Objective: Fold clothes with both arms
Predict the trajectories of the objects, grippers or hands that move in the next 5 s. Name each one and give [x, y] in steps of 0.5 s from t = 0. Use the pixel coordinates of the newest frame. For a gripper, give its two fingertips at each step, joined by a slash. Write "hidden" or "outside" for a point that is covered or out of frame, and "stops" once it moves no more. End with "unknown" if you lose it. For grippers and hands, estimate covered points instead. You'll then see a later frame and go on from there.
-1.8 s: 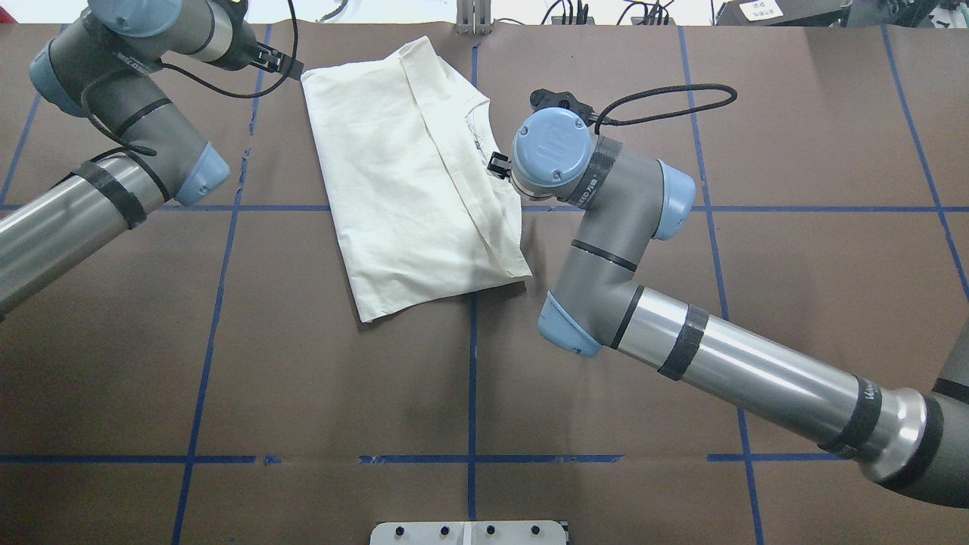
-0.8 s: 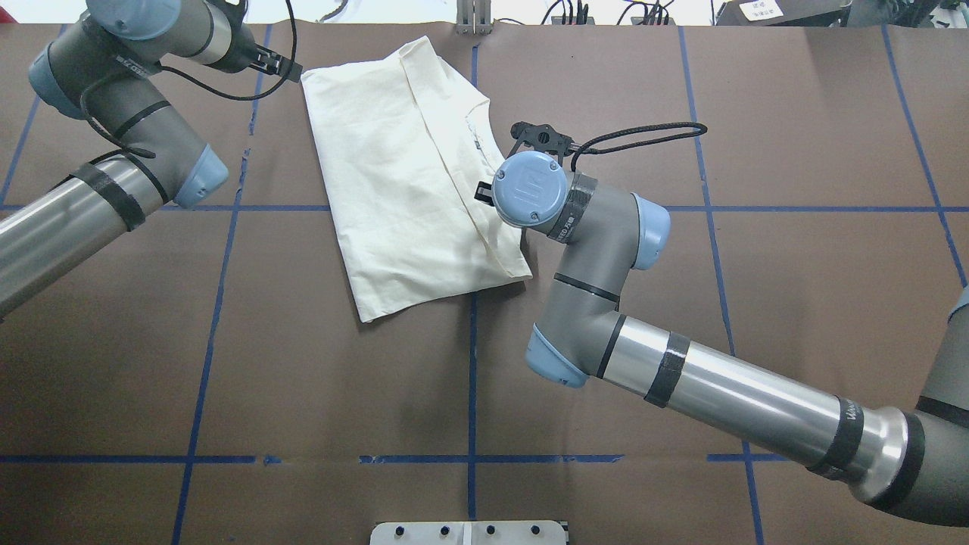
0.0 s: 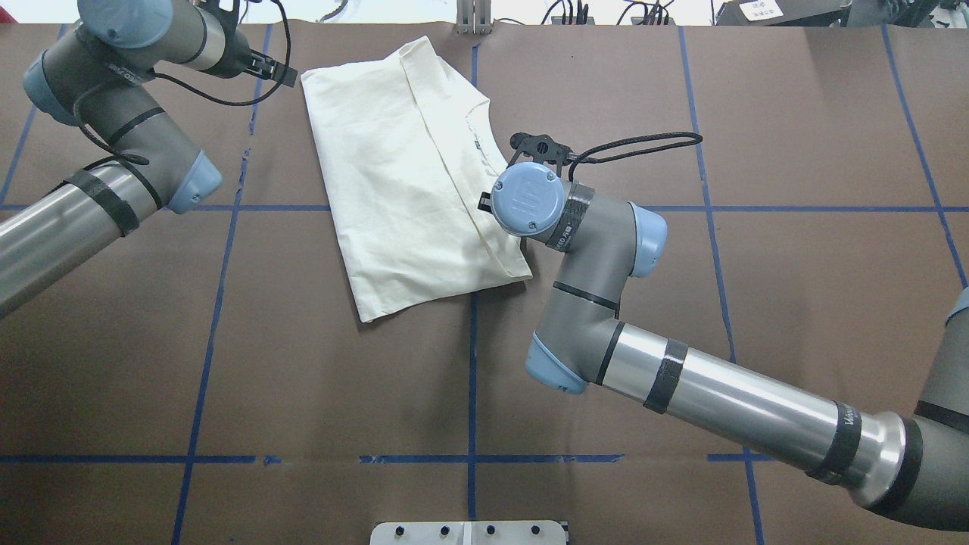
cream T-shirt: [416, 179] [416, 179] [421, 187] [439, 207] [459, 229] [466, 238] stops
robot's left gripper: [246, 61]/[293, 81] [247, 61]/[293, 80] [248, 62]/[295, 81] [252, 64]/[298, 83] [262, 69]/[308, 87] [264, 71]/[311, 89] [268, 73]/[314, 90] [272, 83]/[318, 99] stops
robot's right gripper: [517, 217]/[523, 219] [515, 217]/[515, 217] [525, 250]/[525, 250] [551, 298]/[552, 298] [547, 301]/[572, 304] [514, 344]/[570, 332] [509, 371]/[562, 347] [514, 377]/[564, 351] [533, 371]/[554, 359] [536, 365]/[542, 361] [552, 352]/[553, 351]

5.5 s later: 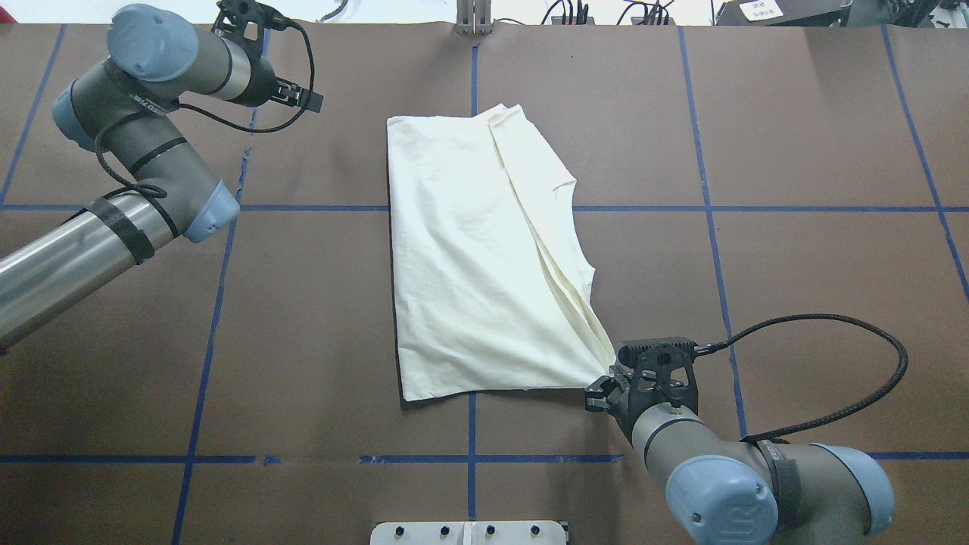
robot's right gripper: [610, 370]/[612, 370] [602, 378]/[623, 378] [563, 320]/[622, 315] [554, 278]/[609, 266] [550, 278]/[603, 264] [566, 268]/[618, 252] [619, 238]/[672, 219] [629, 211]/[684, 193] [562, 174]/[617, 163] [505, 145]/[558, 139] [493, 152]/[541, 149]

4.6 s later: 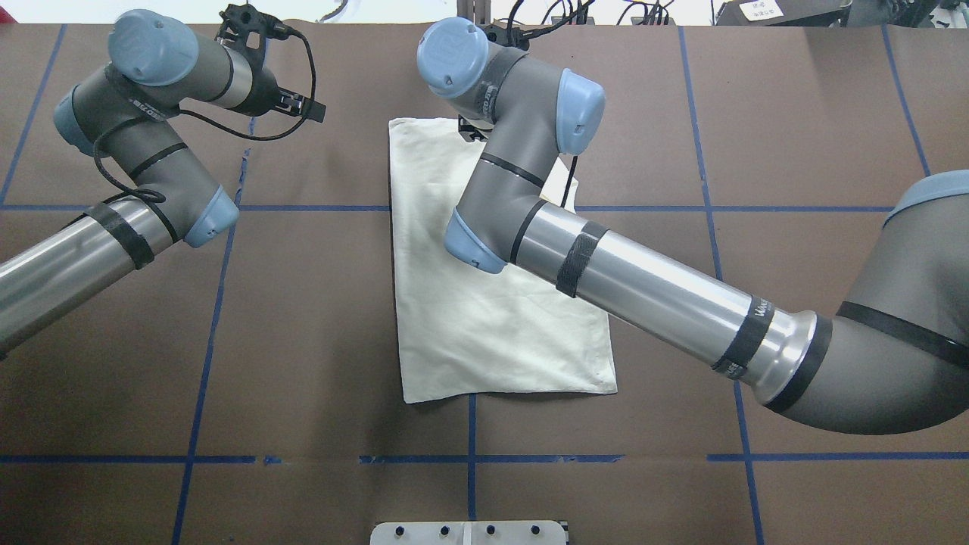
robot's left gripper: [277, 102]/[322, 117] [275, 105]/[320, 119] [271, 108]/[316, 122] [271, 108]/[316, 123] [273, 107]/[318, 122] [279, 107]/[324, 122] [319, 149]/[364, 157] [351, 257]/[397, 257] [373, 361]/[419, 350] [386, 390]/[411, 381] [395, 399]/[420, 388]
robot's right gripper: [498, 143]/[550, 138] [493, 156]/[541, 152] [501, 160]/[548, 152] [524, 155]/[569, 143] [586, 123]/[632, 106] [596, 101]/[646, 84] [584, 136]/[639, 133] [597, 223]/[650, 237] [619, 265]/[667, 294] stops

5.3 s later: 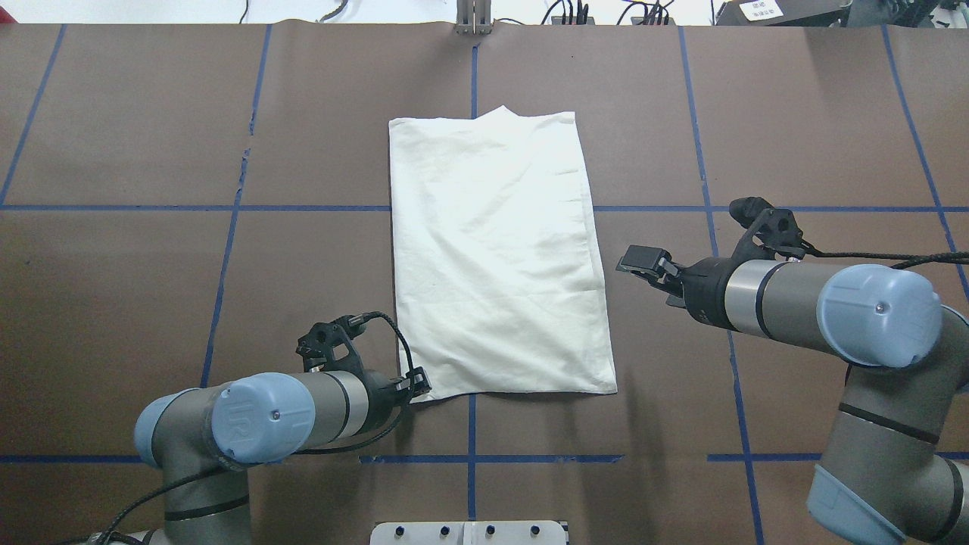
robot's left gripper: [400, 397]/[425, 385] [407, 393]/[426, 384] [421, 388]/[422, 387] [428, 384]/[429, 383] [429, 381]/[430, 380] stops
robot's right gripper: [621, 265]/[667, 296] [621, 266]/[667, 296] [611, 279]/[655, 310] [572, 318]/[607, 353] [553, 359]/[584, 398] [537, 356]/[570, 400] [541, 356]/[572, 400] [535, 352]/[563, 391] [537, 346]/[560, 384] [544, 355]/[547, 361] [542, 356]/[543, 357]

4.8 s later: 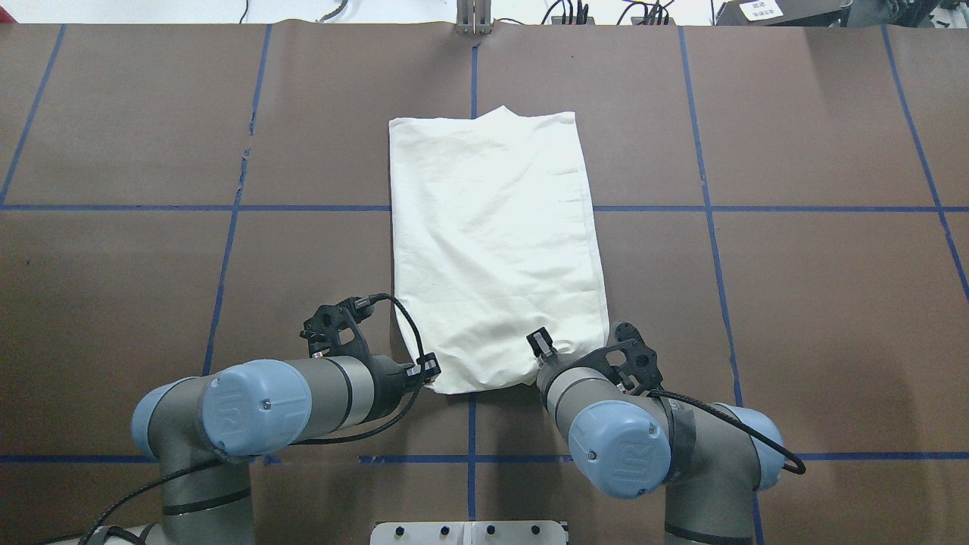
cream T-shirt: [497, 253] [496, 295] [498, 332] [497, 318] [499, 310] [500, 307] stops
robot's left gripper: [428, 375]/[430, 375] [407, 388]/[409, 387] [392, 389]/[394, 388] [408, 291]/[410, 291] [425, 229]/[427, 228] [421, 223]/[422, 223] [418, 227]/[427, 225] [386, 217]/[440, 220] [373, 211]/[428, 218] stops
robot's right gripper: [543, 355]/[544, 357] [549, 393]/[550, 394] [565, 408]/[567, 410] [558, 322]/[559, 323] [555, 274]/[556, 276] [561, 274]/[562, 276] [558, 270]/[567, 279] [523, 257]/[570, 287] [510, 284]/[564, 298] [512, 279]/[565, 286] [554, 211]/[606, 218]

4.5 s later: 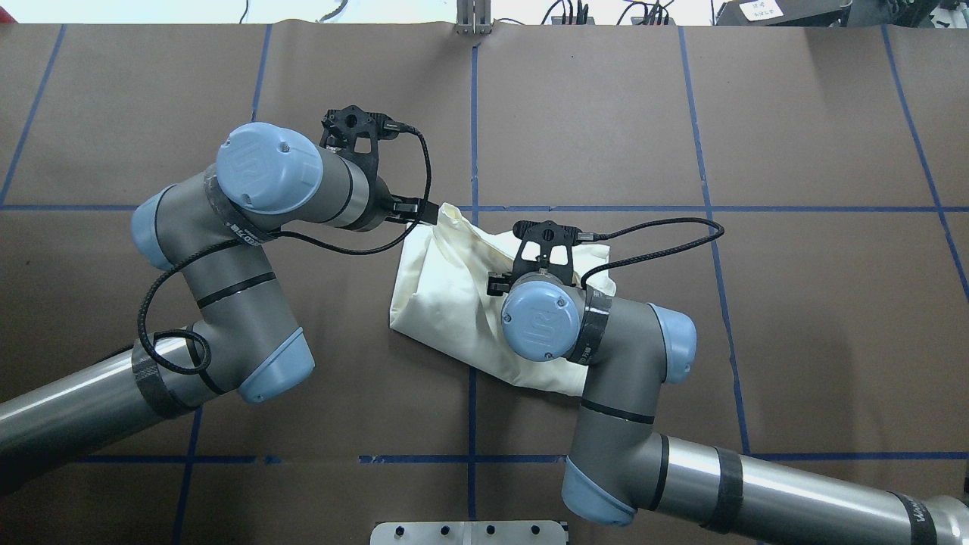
robot's left gripper: [372, 211]/[427, 218] [372, 212]/[427, 219] [376, 221]/[426, 233] [390, 243]/[421, 282] [393, 272]/[406, 319] [393, 298]/[396, 348] [408, 295]/[409, 347] [412, 296]/[413, 343] [415, 305]/[416, 342] [414, 322]/[415, 328] [410, 327]/[410, 327]
robot's right gripper: [512, 278]/[565, 285] [555, 209]/[607, 216] [563, 160]/[616, 172] [564, 154]/[617, 167] [565, 152]/[618, 166] [568, 153]/[621, 166] [570, 154]/[624, 167] stops

